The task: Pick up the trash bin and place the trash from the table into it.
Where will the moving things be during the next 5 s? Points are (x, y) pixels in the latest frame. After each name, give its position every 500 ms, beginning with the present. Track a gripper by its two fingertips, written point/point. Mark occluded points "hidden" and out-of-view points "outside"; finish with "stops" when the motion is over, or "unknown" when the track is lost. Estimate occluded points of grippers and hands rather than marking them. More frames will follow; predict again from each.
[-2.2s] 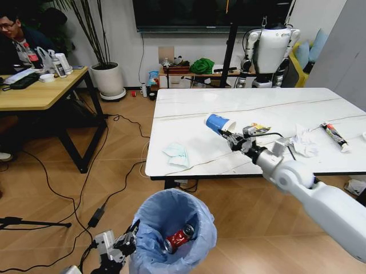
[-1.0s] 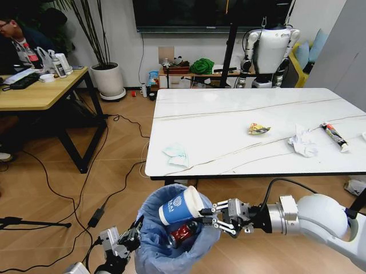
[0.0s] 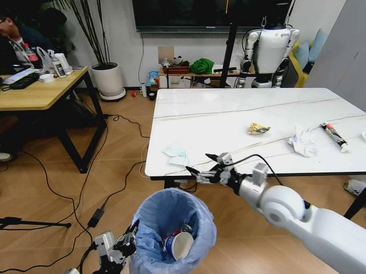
blue and white paper cup: (178, 245) (174, 243) (173, 240) stops
red soda can: (178, 237) (174, 235) (173, 232) stops
robot's right gripper: (203, 154)/(187, 165) (190, 150)/(174, 160) (190, 152)/(174, 162) (188, 156)/(177, 164) (184, 160)/(181, 161) (184, 157)/(184, 157) (185, 144)/(180, 148) (193, 143)/(180, 151) (190, 146)/(178, 153) (186, 148)/(181, 151) (185, 146)/(185, 146)

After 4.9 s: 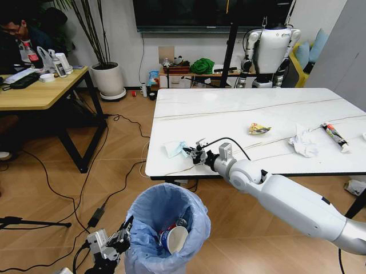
light blue face mask: (176, 149) (172, 176) (167, 203) (173, 212) (168, 224) stops
crumpled white paper: (304, 142) (304, 142) (304, 142) (304, 142) (304, 142) hidden (304, 142) (304, 142) (302, 142) (297, 142) (286, 143)
yellow snack wrapper: (259, 129) (259, 129) (259, 129) (259, 129) (259, 129) (259, 129) (259, 129) (259, 129) (257, 129) (252, 130) (243, 130)
robot's right gripper: (185, 148)/(185, 148) (184, 144)/(184, 144) (181, 197)/(181, 197) (183, 190)/(181, 204) (206, 132)/(192, 152) (271, 112)/(252, 119) (308, 131)/(288, 133) (309, 141)/(289, 143) (311, 143)/(291, 145) stops

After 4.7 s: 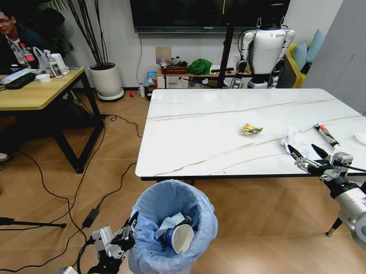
crumpled white paper: (295, 143) (280, 143) (266, 144) (252, 144) (249, 145) (246, 145) (244, 145) (244, 145) (244, 145) (244, 145) (234, 149)
yellow snack wrapper: (250, 130) (237, 130) (224, 130) (211, 130) (208, 130) (205, 130) stops
robot's right gripper: (310, 145)/(291, 146) (310, 145)/(291, 147) (310, 146)/(291, 147) (310, 146)/(290, 148) (296, 144)/(277, 149) (263, 138)/(247, 143) (267, 139)/(251, 143) (256, 144)/(241, 147) (254, 145)/(242, 147) (250, 144)/(246, 145) (249, 144)/(249, 144)

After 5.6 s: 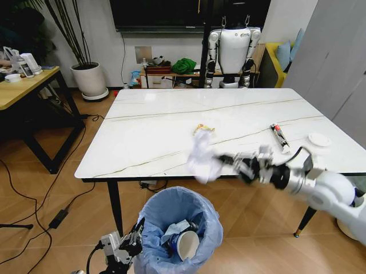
trash bin with blue liner: (178, 233) (178, 233) (178, 232) (178, 231) (173, 232) (169, 233) stops
blue and white paper cup: (184, 245) (184, 244) (184, 243) (183, 242) (179, 243) (175, 244) stops
light blue face mask: (175, 231) (175, 230) (175, 230) (174, 230) (169, 232) (165, 233) stops
crumpled white paper: (204, 158) (192, 181) (181, 204) (172, 222) (169, 221) (167, 220) (166, 219) stops
robot's left gripper: (142, 220)/(142, 220) (140, 218)/(140, 218) (142, 218)/(142, 218) (141, 219)/(141, 219) (134, 223)/(134, 223) (131, 223)/(131, 223) stops
robot's right gripper: (215, 157)/(215, 158) (197, 206)/(197, 207) (198, 205)/(198, 210) (200, 178)/(199, 196) (229, 122)/(215, 131) (221, 124)/(207, 130) (214, 122)/(200, 127) (213, 126)/(200, 131) (213, 128)/(201, 133) (209, 129)/(204, 131) (207, 133)/(207, 133)

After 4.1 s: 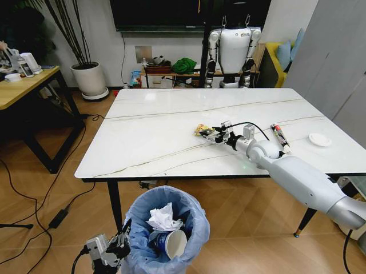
yellow snack wrapper: (204, 130) (204, 129) (205, 129) (205, 130) (206, 133) stops
robot's left gripper: (129, 222)/(129, 222) (129, 222)/(129, 222) (129, 221)/(129, 221) (136, 221)/(136, 221) (139, 220)/(139, 220) (137, 222)/(137, 222) (135, 222)/(135, 222) (133, 221)/(133, 221) (131, 220)/(131, 220) stops
robot's right gripper: (212, 128)/(201, 133) (208, 129)/(205, 130) (208, 134)/(208, 134) (217, 118)/(217, 118) (218, 118)/(218, 118) (229, 127)/(223, 130) (219, 129)/(206, 137) (213, 128)/(201, 136) (211, 131)/(199, 139) (207, 134)/(200, 138) (205, 138)/(204, 139)

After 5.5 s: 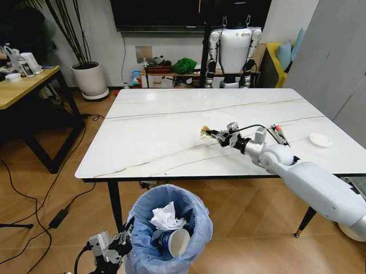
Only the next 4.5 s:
trash bin with blue liner: (169, 232) (173, 228) (177, 228) (179, 228) (178, 228) (176, 228) stops
blue and white paper cup: (175, 242) (179, 238) (183, 238) (185, 238) (183, 238) (181, 237) stops
light blue face mask: (165, 231) (168, 228) (172, 227) (173, 228) (172, 228) (170, 227) stops
crumpled white paper: (167, 217) (171, 214) (175, 213) (176, 214) (173, 215) (169, 216) stops
yellow snack wrapper: (207, 132) (191, 167) (185, 194) (188, 200) (190, 209) (191, 226) (187, 237) stops
robot's left gripper: (132, 220)/(132, 220) (137, 216)/(137, 216) (139, 213)/(139, 213) (141, 214)/(141, 214) (140, 214)/(141, 214) (138, 214)/(138, 214) stops
robot's right gripper: (208, 131)/(207, 131) (194, 150)/(194, 150) (184, 197)/(184, 197) (185, 192)/(184, 201) (187, 182)/(186, 210) (239, 107)/(225, 121) (304, 114)/(285, 118) (329, 156)/(308, 159) (326, 158)/(305, 160) (324, 158)/(304, 160)

